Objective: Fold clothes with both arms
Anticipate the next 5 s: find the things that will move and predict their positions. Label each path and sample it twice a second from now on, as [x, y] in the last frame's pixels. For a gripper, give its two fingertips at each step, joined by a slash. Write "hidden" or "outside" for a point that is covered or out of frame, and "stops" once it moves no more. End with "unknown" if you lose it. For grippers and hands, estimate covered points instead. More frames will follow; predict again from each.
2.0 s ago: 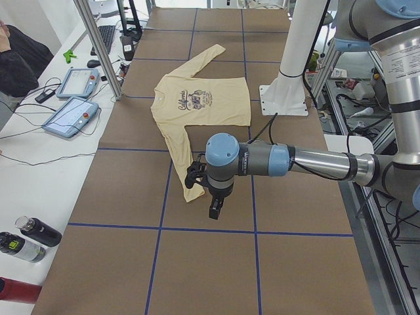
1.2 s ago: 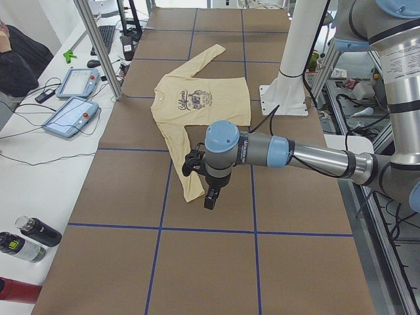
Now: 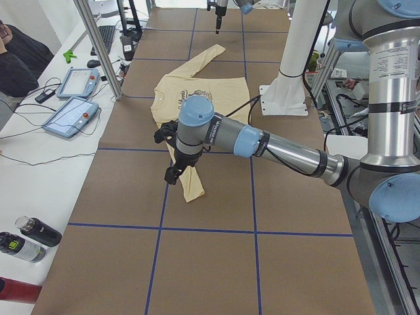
robot's right gripper: [217, 34]/[217, 29] [215, 41]/[216, 36] [216, 44]/[216, 40] [216, 46]/[216, 42] [216, 47]/[216, 44] [216, 47]/[216, 46] [212, 47]/[212, 47] [197, 57]/[197, 57] [183, 64]/[184, 64] [170, 84]/[171, 84] [165, 95]/[171, 92]

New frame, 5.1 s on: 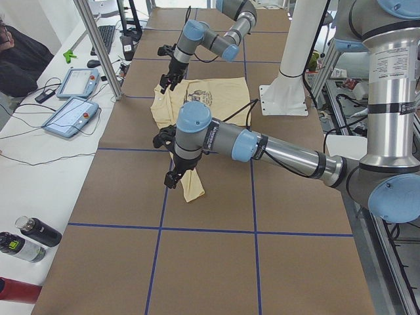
robot's left gripper: [173, 186]/[190, 170] [168, 178]/[186, 163] [176, 175]/[193, 160] [184, 185]/[199, 171] [190, 199]/[204, 186] [196, 199]/[208, 187] [198, 196]/[204, 190] [198, 194]/[201, 190] [198, 182]/[198, 182] [187, 146]/[188, 146] [190, 100]/[190, 100]
robot's right gripper: [163, 93]/[171, 90] [165, 81]/[175, 75] [181, 61]/[188, 54] [191, 39]/[194, 33] [200, 31]/[200, 24] stops

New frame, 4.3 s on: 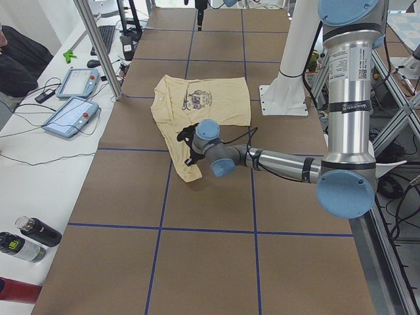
yellow long-sleeve shirt: [194, 109] [196, 106] [197, 103] stops
robot's left gripper: [194, 162]/[194, 162] [186, 116]/[186, 115] [193, 78]/[193, 78] [197, 65]/[197, 65] [199, 66]/[200, 61] [201, 70]/[203, 59] [215, 87]/[219, 76] [230, 105]/[234, 93] [242, 118]/[243, 105] [247, 124]/[246, 113] [251, 125]/[251, 116]
robot's right gripper: [200, 31]/[201, 24] [200, 31]/[201, 24] [200, 31]/[200, 24] [199, 31]/[200, 24] [200, 31]/[200, 25] [202, 38]/[203, 32] [211, 55]/[214, 49] [227, 63]/[230, 56] [235, 64]/[237, 57] stops

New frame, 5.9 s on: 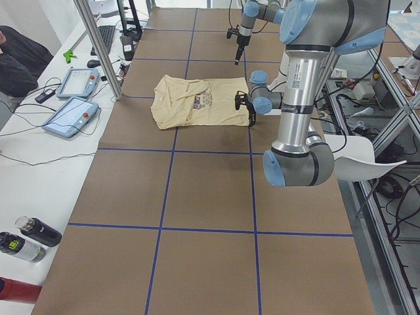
robot's right gripper: [236, 64]/[239, 58] [236, 64]/[239, 58] [236, 64]/[239, 58] [236, 65]/[239, 58] [237, 65]/[239, 58] [237, 65]/[239, 58] [237, 65]/[239, 58] [237, 65]/[240, 59] [240, 68]/[242, 61] [242, 73]/[243, 68] [242, 77]/[243, 74]

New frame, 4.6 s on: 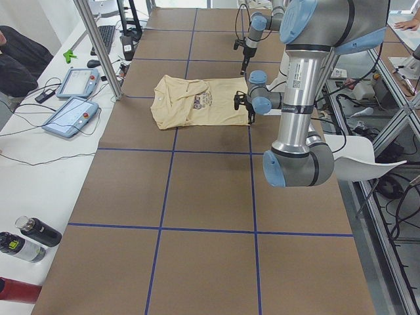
yellow long-sleeve shirt: [199, 102] [199, 102] [199, 102] [200, 102] [200, 102] [202, 101] [216, 97] [225, 95] [217, 97] [212, 99] [211, 100]
robot's left gripper: [250, 124]/[250, 123] [250, 123]/[250, 123] [250, 122]/[250, 122] [250, 122]/[250, 122] [250, 121]/[250, 121] [251, 118]/[251, 118] [265, 95]/[265, 95] [268, 86]/[268, 86] [230, 100]/[230, 100] [212, 101]/[212, 101] [198, 112]/[198, 112]
robot's right gripper: [242, 75]/[243, 70] [242, 78]/[242, 75] [243, 79]/[243, 76] [244, 79]/[244, 77] [244, 79]/[244, 78] [244, 75]/[244, 75] [257, 55]/[257, 55] [253, 45]/[253, 45] [223, 55]/[223, 55] [203, 53]/[203, 53] [193, 62]/[193, 62]

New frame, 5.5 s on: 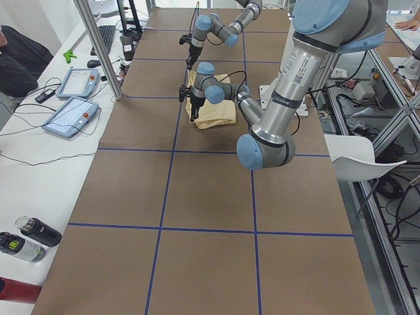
yellow long-sleeve shirt: [210, 100] [210, 101] [209, 101] [209, 101] [209, 101] [209, 101] [209, 101] [209, 101] [204, 104] [198, 109] [191, 113]
robot's left gripper: [192, 121]/[192, 121] [196, 119]/[197, 111] [219, 123]/[222, 110] [232, 122]/[233, 110] [233, 122]/[234, 113] [233, 122]/[234, 114] [236, 121]/[236, 115] [236, 119]/[236, 119] [224, 125]/[224, 125] [186, 137]/[186, 137] [153, 130]/[153, 130]

